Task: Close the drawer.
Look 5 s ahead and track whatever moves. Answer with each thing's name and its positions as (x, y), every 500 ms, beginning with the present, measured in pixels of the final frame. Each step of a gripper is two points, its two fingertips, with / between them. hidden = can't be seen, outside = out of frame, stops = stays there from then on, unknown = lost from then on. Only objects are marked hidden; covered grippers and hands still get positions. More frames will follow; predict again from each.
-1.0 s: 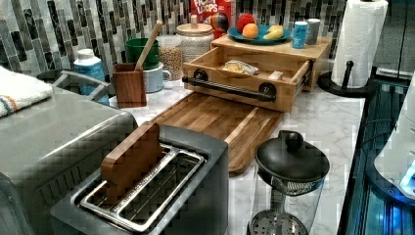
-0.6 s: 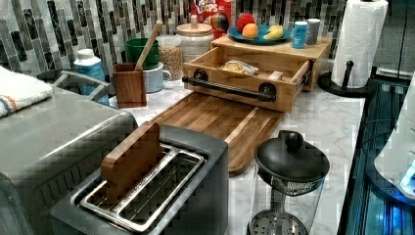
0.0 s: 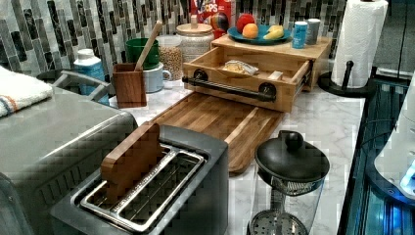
wooden drawer with black handle: (247, 77) (247, 77) (247, 77) (247, 77) (247, 77) (247, 77) (247, 77) (248, 76) (254, 70) (260, 65) (268, 57)
black robot gripper: (176, 6)/(205, 5) (177, 12)/(205, 9) (182, 35)/(196, 30) (186, 60)/(195, 56) (189, 85)/(193, 82) (204, 103)/(206, 100) (214, 106)/(216, 103) (215, 100)/(217, 98) (221, 93)/(223, 91) (228, 86)/(230, 83) (239, 75)/(241, 73)

